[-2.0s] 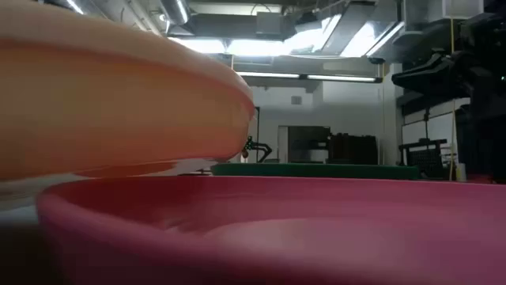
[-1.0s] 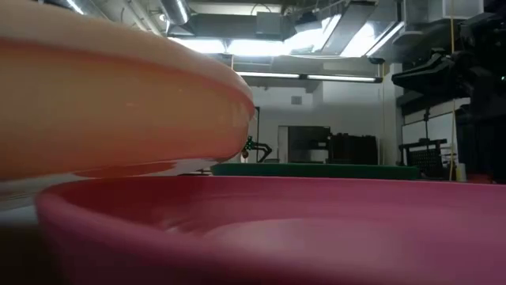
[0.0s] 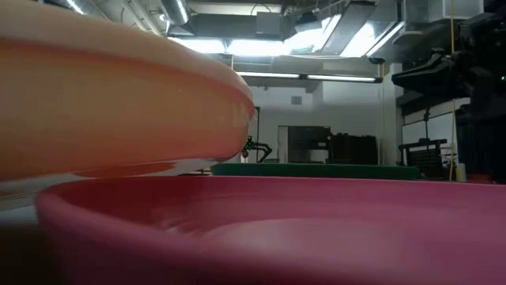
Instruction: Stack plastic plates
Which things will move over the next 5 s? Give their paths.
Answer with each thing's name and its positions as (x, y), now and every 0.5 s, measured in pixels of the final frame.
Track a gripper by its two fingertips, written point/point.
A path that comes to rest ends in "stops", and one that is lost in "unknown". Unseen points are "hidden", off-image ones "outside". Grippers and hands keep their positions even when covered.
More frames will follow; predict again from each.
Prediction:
robot's right gripper: (394, 82)/(393, 80) (396, 83)/(391, 79) (401, 73)/(391, 75) (401, 48)/(392, 54) (376, 55)/(373, 57) (349, 75)/(345, 74) (331, 97)/(327, 97) (327, 123)/(324, 124) (333, 141)/(329, 142) (336, 158)/(331, 159) (342, 178)/(336, 179)

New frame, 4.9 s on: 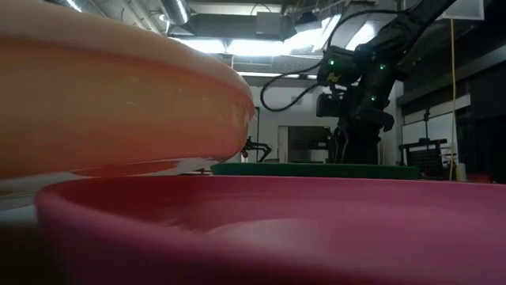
dark green plastic plate: (315, 176) (319, 176) (323, 176) (331, 176) (354, 176) (347, 168) (332, 157) (294, 123) (285, 130) (279, 148) (277, 157)
robot's right gripper: (341, 174)/(335, 175) (343, 182)/(337, 183) (342, 182)/(338, 183) (341, 183)/(339, 183) (339, 182)/(339, 182) (335, 179)/(335, 179) (301, 135)/(301, 135) (284, 103)/(284, 103) (290, 114)/(290, 114) (289, 139)/(289, 139) (287, 148)/(287, 148)

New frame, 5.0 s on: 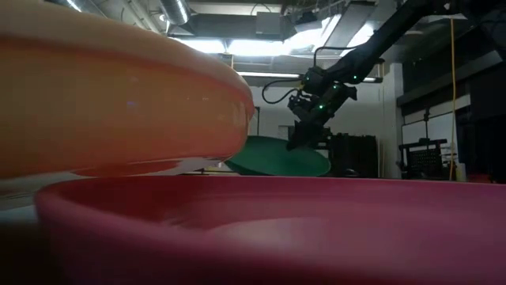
dark green plastic plate: (277, 158) (277, 158) (277, 160) (274, 166) (273, 168) stops
robot's right gripper: (287, 148)/(287, 148) (288, 148)/(288, 148) (292, 150)/(292, 150) (288, 163)/(288, 163) (288, 163)/(288, 163) (287, 164)/(289, 164) (288, 157)/(290, 157) (292, 117)/(292, 117) (288, 95)/(285, 97) (303, 70)/(293, 73) (312, 64)/(297, 72)

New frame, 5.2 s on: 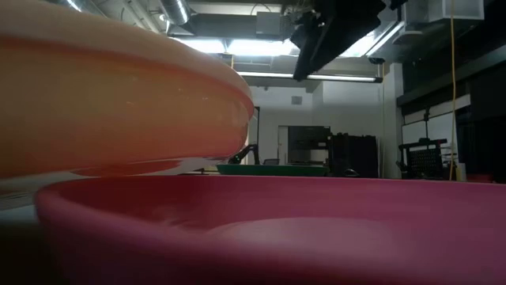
pink plastic plate: (293, 233) (293, 233) (293, 233) (293, 233) (293, 233) (293, 233) (296, 233) (302, 232) (308, 232) (336, 230) (379, 226)
peach plastic plate: (111, 97) (111, 97) (111, 97) (111, 97) (111, 97) (111, 97) (111, 97) (111, 98) (111, 99) (112, 110) (115, 127)
robot's right gripper: (313, 70)/(298, 80) (316, 114)/(300, 127) (338, 137)/(308, 151) (333, 154)/(306, 162) (337, 170)/(307, 177) (343, 197)/(310, 204) (340, 204)/(309, 211) (333, 204)/(311, 209) (336, 201)/(315, 208) (326, 202)/(318, 205) (321, 200)/(320, 200)

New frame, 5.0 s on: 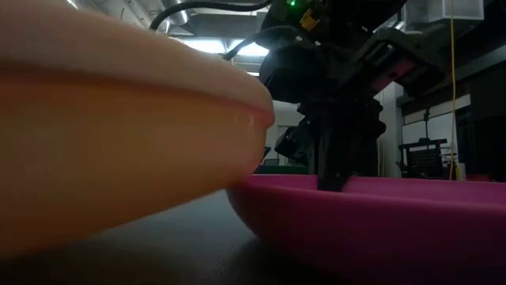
pink plastic plate: (379, 226) (340, 210) (301, 193) (268, 172) (262, 133) (260, 118) (265, 141) (270, 164) (270, 165) (271, 166) hidden
peach plastic plate: (115, 127) (103, 160) (92, 193) (83, 219) stops
robot's right gripper: (321, 200)/(320, 200) (290, 192)/(290, 192) (272, 187)/(272, 187) (253, 155)/(253, 155) (251, 105)/(251, 105) (272, 111)/(272, 111) (276, 139)/(276, 139) (275, 160)/(275, 160) (278, 162)/(278, 162) stops

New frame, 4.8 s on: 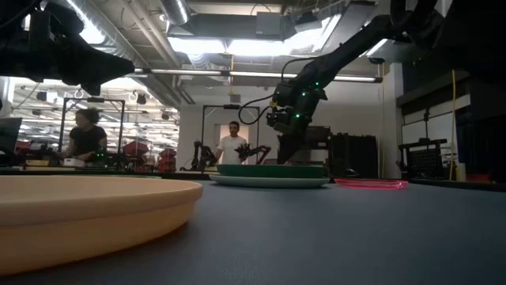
peach plastic plate: (83, 219) (83, 219) (83, 219) (83, 219) (83, 219) (83, 219) (83, 219) (83, 219) (83, 219) (83, 219) (92, 226)
robot's left gripper: (132, 75)/(131, 73) (132, 75)/(131, 73) (131, 61)/(130, 58) (131, 46)/(129, 42) (144, 30)/(138, 14) (184, 46)/(179, 28) (189, 85)/(183, 67) (125, 164)/(118, 158) (78, 185)/(69, 179) (52, 220)/(39, 220) (73, 203)/(71, 202)
robot's right gripper: (279, 163)/(281, 163) (280, 157)/(282, 157) (281, 115)/(280, 115) (278, 47)/(276, 47) (338, 37)/(334, 37) (368, 45)/(362, 46) (372, 35)/(365, 37) (372, 36)/(365, 37) (372, 37)/(365, 38) (375, 41)/(368, 42) (375, 42)/(368, 43)

